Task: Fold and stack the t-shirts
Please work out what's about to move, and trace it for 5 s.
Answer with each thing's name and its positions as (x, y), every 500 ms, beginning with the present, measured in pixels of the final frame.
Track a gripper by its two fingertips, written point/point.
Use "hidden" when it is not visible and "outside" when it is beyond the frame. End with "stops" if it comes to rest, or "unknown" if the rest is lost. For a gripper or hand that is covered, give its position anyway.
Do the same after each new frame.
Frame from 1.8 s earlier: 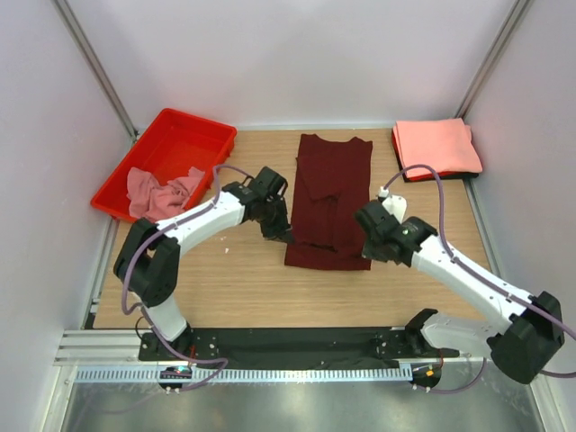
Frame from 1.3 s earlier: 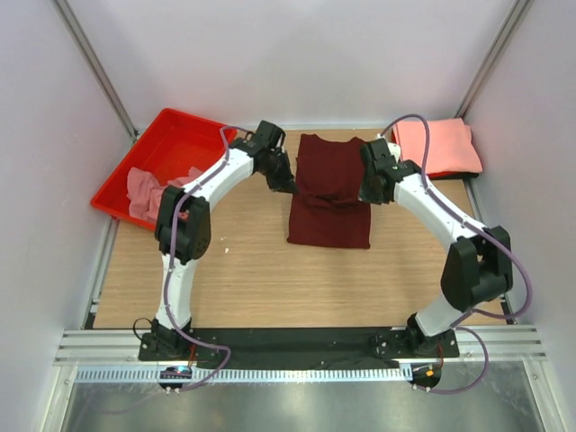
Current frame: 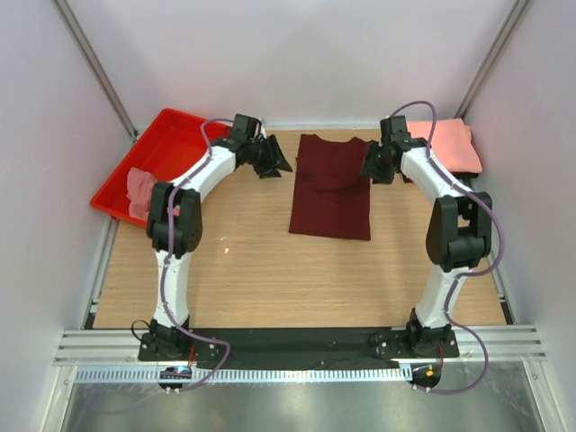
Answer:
dark maroon t-shirt: (331, 189) (331, 189) (331, 189) (332, 189) (333, 191) (336, 196) stops
robot's left gripper: (283, 176)/(292, 171) (287, 221)/(296, 218) (292, 216)/(299, 213) (295, 219)/(295, 219) (293, 221)/(297, 219) (288, 231)/(295, 228) (286, 226)/(292, 224) (309, 243)/(315, 242) (297, 237)/(307, 237) (288, 233)/(299, 231) (292, 242)/(299, 241)
robot's right gripper: (360, 178)/(373, 182) (366, 225)/(378, 229) (362, 229)/(370, 233) (367, 230)/(367, 230) (369, 237)/(369, 237) (370, 243)/(371, 243) (373, 243)/(379, 246) (372, 244)/(374, 245) (374, 246)/(382, 250) (375, 239)/(385, 243) (371, 218)/(385, 225)

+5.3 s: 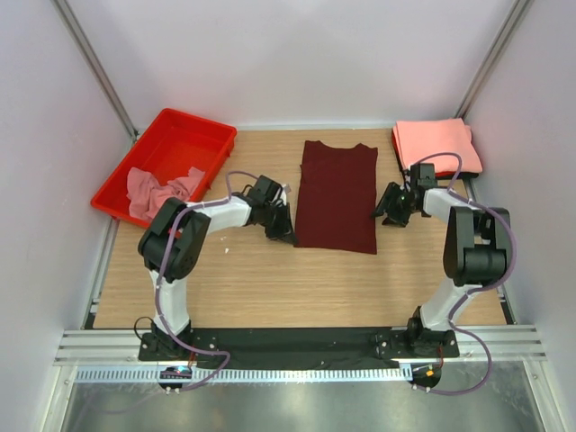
dark maroon t-shirt: (337, 199) (329, 208) (324, 216) (321, 220) (321, 220) (321, 220) (321, 220) (321, 220) (323, 223) (323, 217) (324, 203)
robot's left gripper: (297, 243)/(297, 243) (285, 263)/(285, 263) (273, 260)/(281, 257) (292, 219)/(299, 216) (286, 209)/(294, 206) (270, 258)/(281, 255) (274, 272)/(284, 268) (285, 271)/(286, 270) (284, 274)/(284, 274) (284, 258)/(284, 258) (285, 212)/(285, 212)
robot's right gripper: (371, 216)/(382, 222) (362, 220)/(374, 226) (362, 240)/(370, 244) (351, 243)/(357, 246) (363, 245)/(373, 249) (364, 270)/(375, 276) (362, 271)/(370, 277) (365, 273)/(365, 273) (372, 272)/(372, 272) (374, 264)/(374, 264) (379, 222)/(379, 222)

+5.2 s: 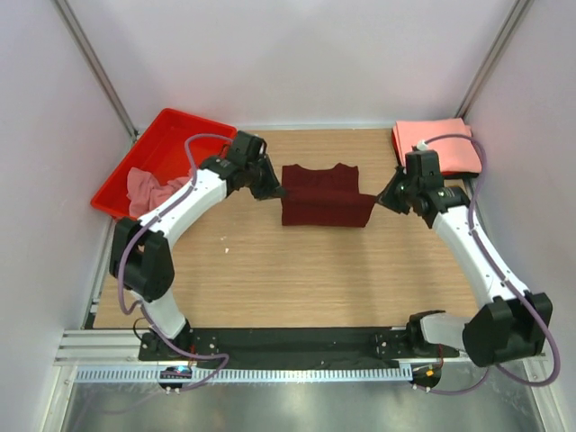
dark maroon t-shirt: (324, 197) (323, 191) (322, 183) (321, 182) (321, 182) (321, 182) (320, 183) (320, 184) (312, 192) stops
robot's left gripper: (285, 194)/(285, 194) (287, 168)/(287, 168) (289, 152)/(290, 150) (277, 159)/(281, 155) (296, 178)/(301, 176) (290, 166)/(295, 163) (275, 191)/(284, 186) (279, 197)/(283, 195) (277, 217)/(278, 217) (273, 193)/(277, 190) (286, 181)/(290, 179)
robot's right gripper: (378, 200)/(378, 200) (370, 168)/(370, 168) (363, 156)/(364, 156) (355, 163)/(369, 170) (354, 191)/(364, 196) (356, 200)/(364, 204) (351, 202)/(362, 208) (350, 203)/(360, 208) (361, 211)/(369, 214) (358, 188)/(358, 188) (337, 171)/(337, 171)

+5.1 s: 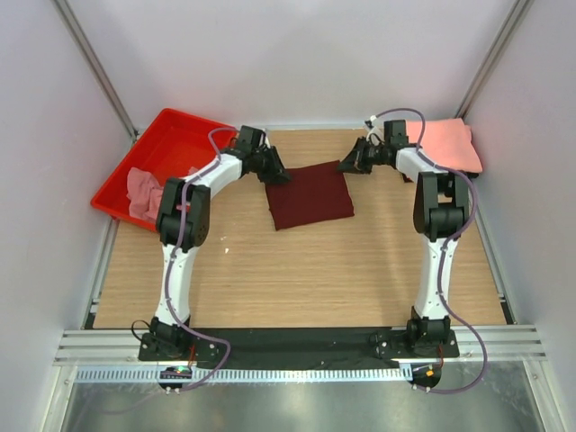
robot's left gripper: (286, 181)/(290, 178) (274, 177)/(278, 174) (261, 172)/(267, 169) (262, 183)/(269, 181) (260, 201)/(267, 198) (264, 194)/(271, 191) (268, 191)/(274, 188) (278, 205)/(283, 202) (294, 195)/(300, 193) (290, 187)/(295, 184) (287, 174)/(293, 171)
robot's right gripper: (336, 170)/(336, 170) (323, 168)/(324, 168) (318, 158)/(326, 165) (330, 180)/(343, 185) (335, 199)/(349, 203) (338, 222)/(354, 225) (334, 193)/(334, 193) (303, 213)/(303, 213) (308, 202)/(309, 202) (338, 218)/(339, 219) (343, 195)/(352, 203)

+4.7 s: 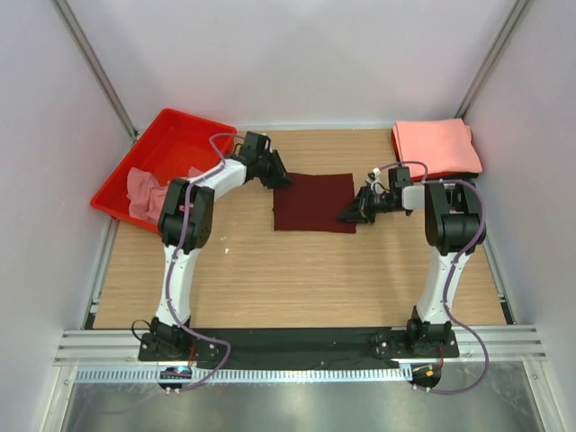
dark maroon t-shirt: (314, 202) (314, 202) (314, 202) (314, 202) (314, 203) (324, 201) (355, 192) (408, 157) (430, 142) (434, 142) (435, 143)
robot's left gripper: (288, 184)/(293, 181) (283, 181)/(288, 178) (272, 209)/(278, 207) (266, 192)/(273, 189) (264, 195)/(270, 192) (263, 201)/(269, 199) (266, 199)/(273, 196) (271, 206)/(278, 203) (275, 207)/(281, 203) (280, 213)/(287, 210) (281, 214)/(288, 210)
robot's right gripper: (338, 218)/(339, 219) (346, 179)/(361, 187) (341, 185)/(359, 190) (337, 190)/(355, 191) (344, 193)/(345, 193) (352, 190)/(352, 190) (380, 170)/(380, 170) (426, 130)/(426, 130) (458, 107)/(458, 107) (453, 126)/(457, 125) (443, 115)/(457, 117)

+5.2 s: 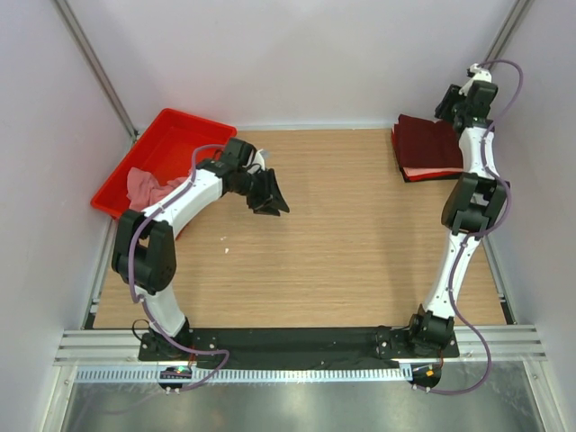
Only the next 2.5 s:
robot's left gripper: (281, 213)/(289, 210) (282, 212)/(290, 208) (285, 213)/(293, 209) (288, 213)/(295, 210) (286, 192)/(293, 189) (255, 175)/(277, 172)
robot's right gripper: (435, 109)/(446, 112) (424, 132)/(427, 135) (428, 126)/(428, 128) (429, 130)/(429, 132) (426, 122)/(425, 127) (373, 159)/(398, 171)

